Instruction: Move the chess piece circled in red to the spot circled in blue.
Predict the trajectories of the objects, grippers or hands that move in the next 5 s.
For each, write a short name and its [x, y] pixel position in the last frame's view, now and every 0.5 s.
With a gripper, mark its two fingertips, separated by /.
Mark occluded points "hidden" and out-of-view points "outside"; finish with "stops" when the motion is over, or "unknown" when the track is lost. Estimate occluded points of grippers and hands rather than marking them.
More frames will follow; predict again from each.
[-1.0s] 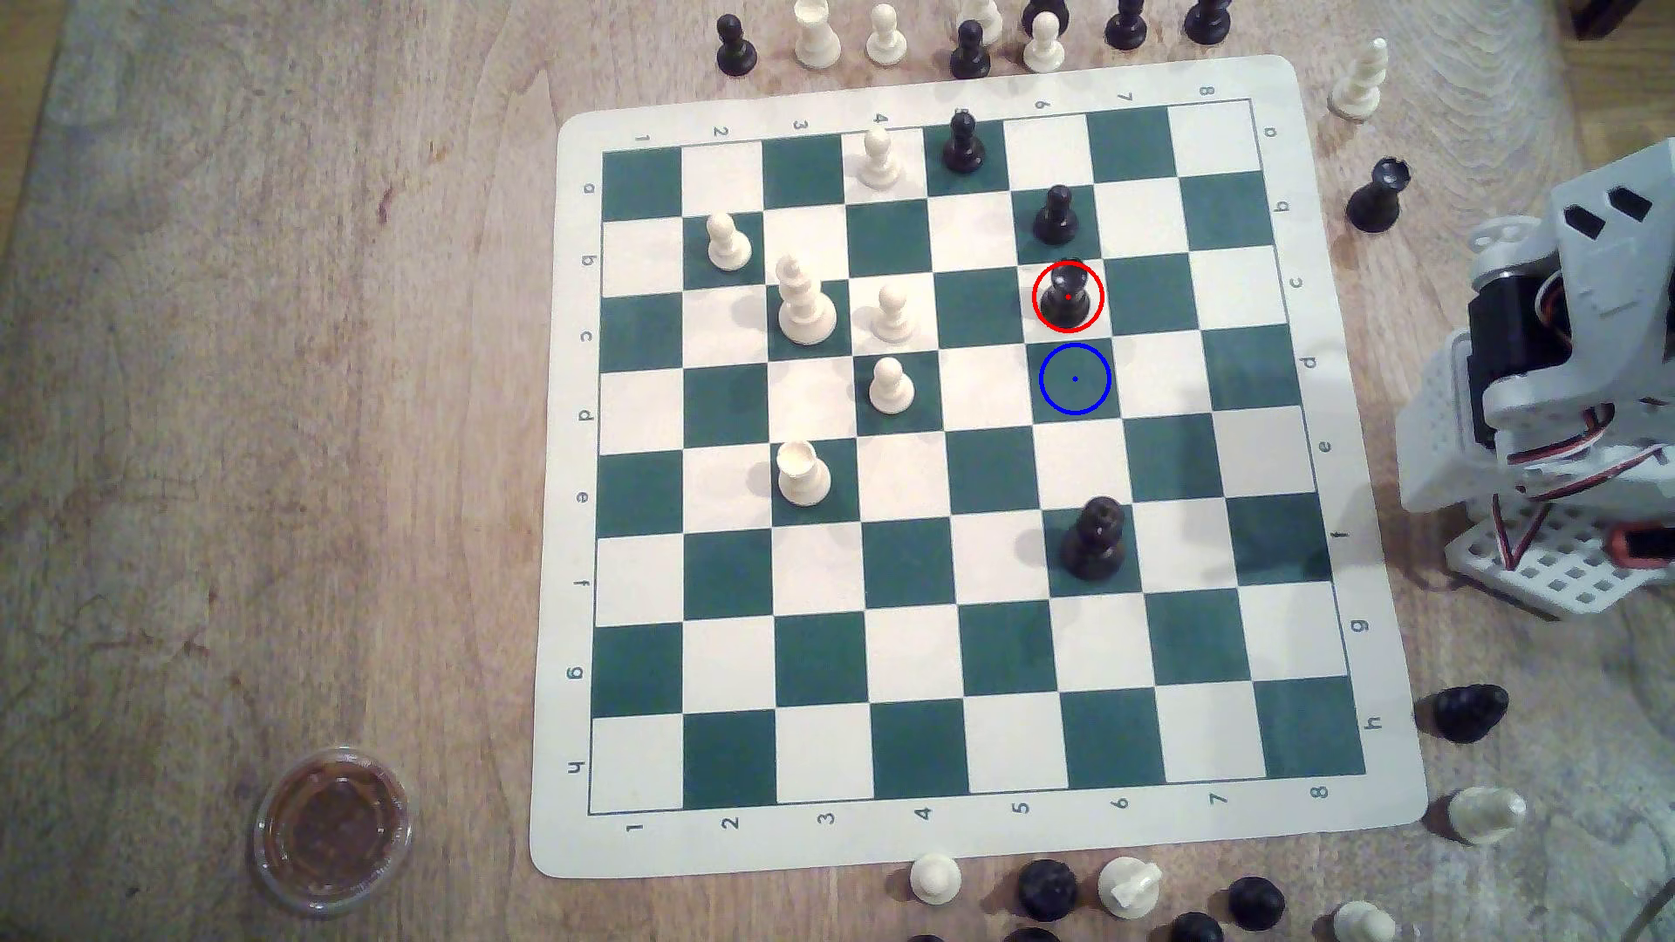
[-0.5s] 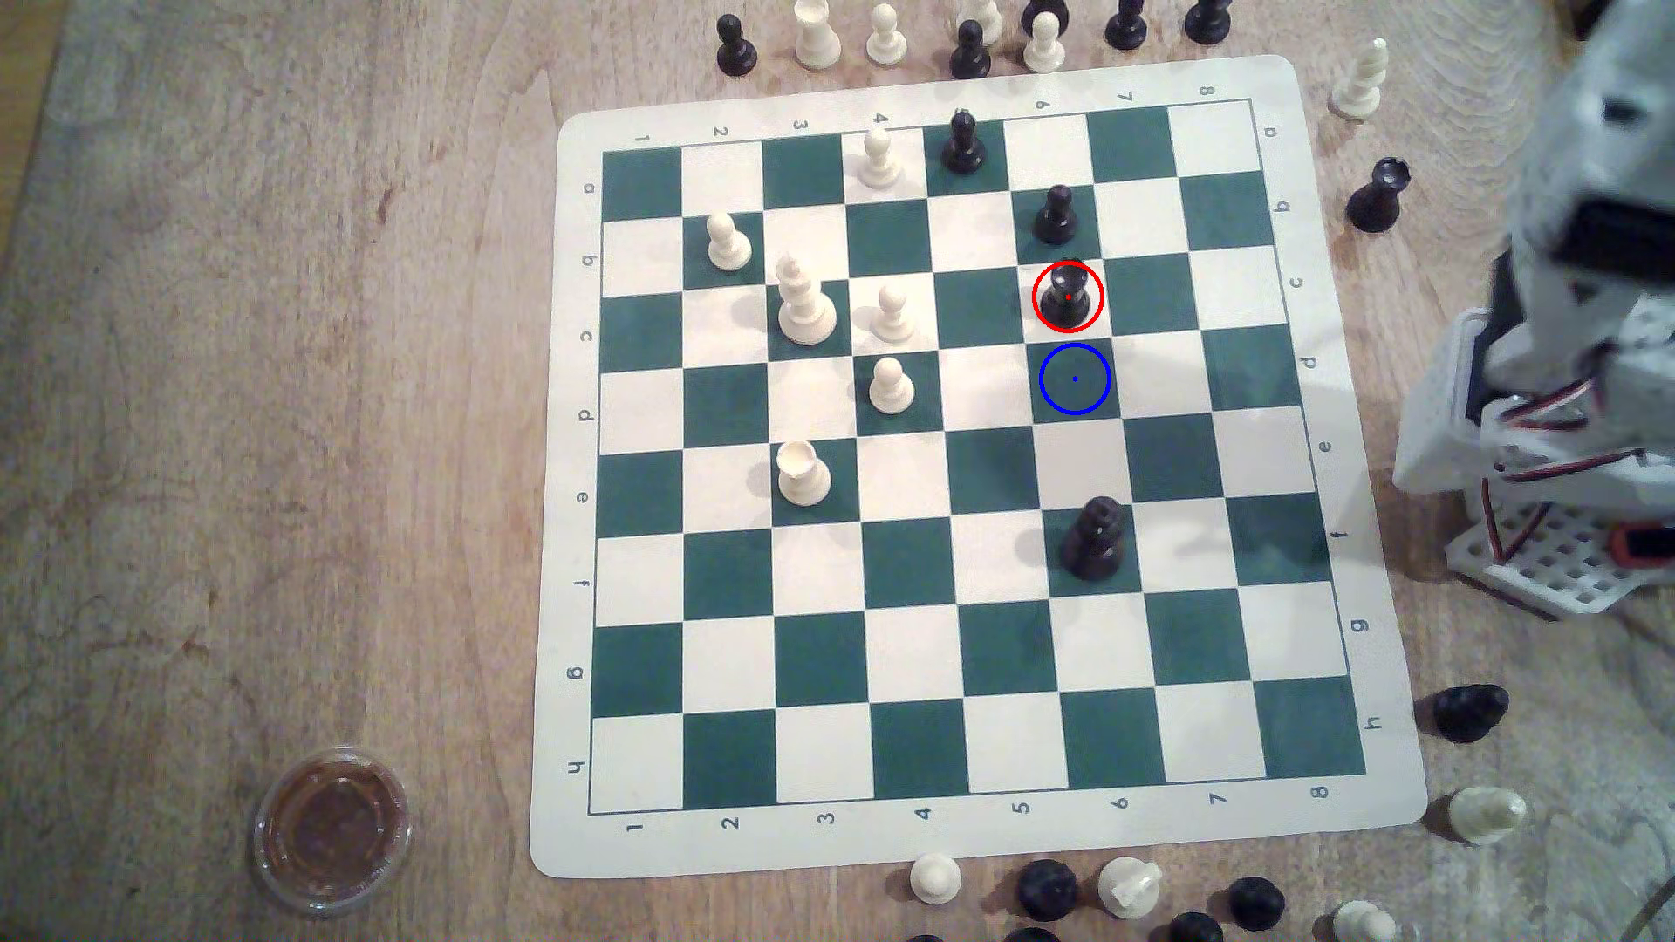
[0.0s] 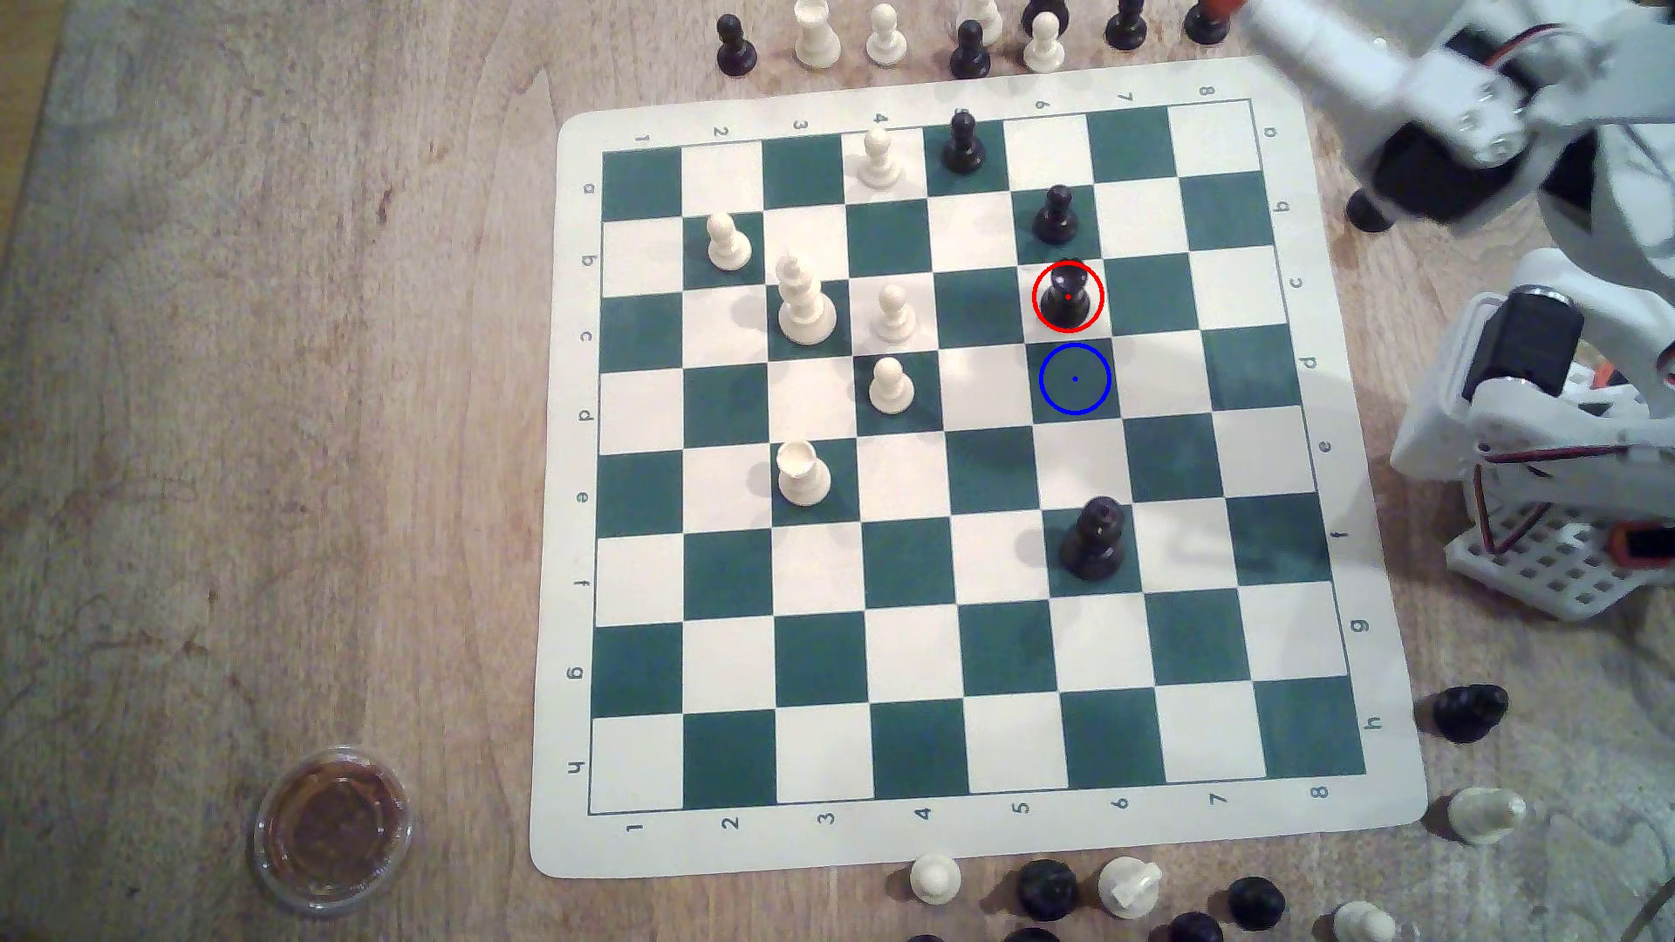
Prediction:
black rook: [1065, 293] [1065, 293] [1065, 293] [1065, 293] [1065, 293] [1065, 293] [1069, 295] [1069, 292] [1065, 332] [1075, 362] [1078, 374]
gripper: [1157, 25]/[1157, 24] [1190, 229]/[1191, 225] [1146, 301]/[1157, 269] [1133, 335]/[1151, 297] [1100, 336]/[1120, 293] [1064, 318]/[1082, 278] [1037, 298]/[1054, 261] [1031, 312]/[1038, 294] [1036, 351]/[1041, 331] [1036, 385]/[1040, 365] [1051, 385]/[1056, 365]

